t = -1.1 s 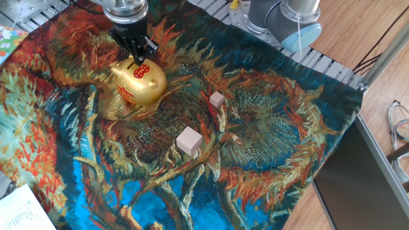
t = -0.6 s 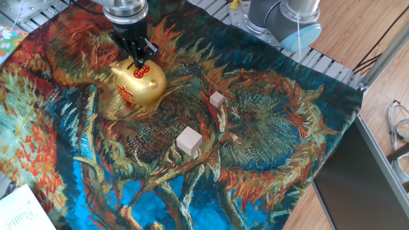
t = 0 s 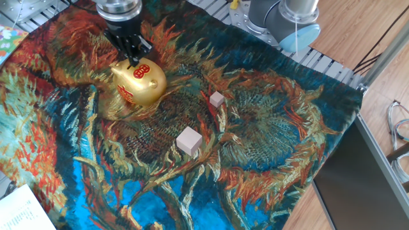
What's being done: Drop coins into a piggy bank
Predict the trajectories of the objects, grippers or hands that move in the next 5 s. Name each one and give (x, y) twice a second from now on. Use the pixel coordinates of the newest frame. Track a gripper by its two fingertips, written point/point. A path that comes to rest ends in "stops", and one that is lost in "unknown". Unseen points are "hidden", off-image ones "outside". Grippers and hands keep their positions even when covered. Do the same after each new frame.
small coin: (134, 66) (130, 64) (125, 63) (125, 65) (125, 67) (125, 68) (126, 68) (126, 68) (127, 68) hidden hidden
gripper: (135, 65)/(135, 64) (131, 62)/(130, 62) (127, 62)/(126, 62) (127, 65)/(126, 65) (127, 67)/(127, 66) (127, 67)/(126, 67) (127, 68)/(126, 68) (128, 68)/(127, 68) (134, 70)/(123, 65) (138, 71)/(123, 65) (132, 68)/(131, 68)

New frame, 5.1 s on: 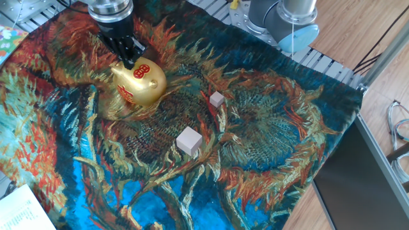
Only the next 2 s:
gripper: (132, 68)/(131, 67) (129, 70)/(129, 70) (130, 84)/(129, 83) (126, 96)/(125, 96) (119, 115)/(119, 115)

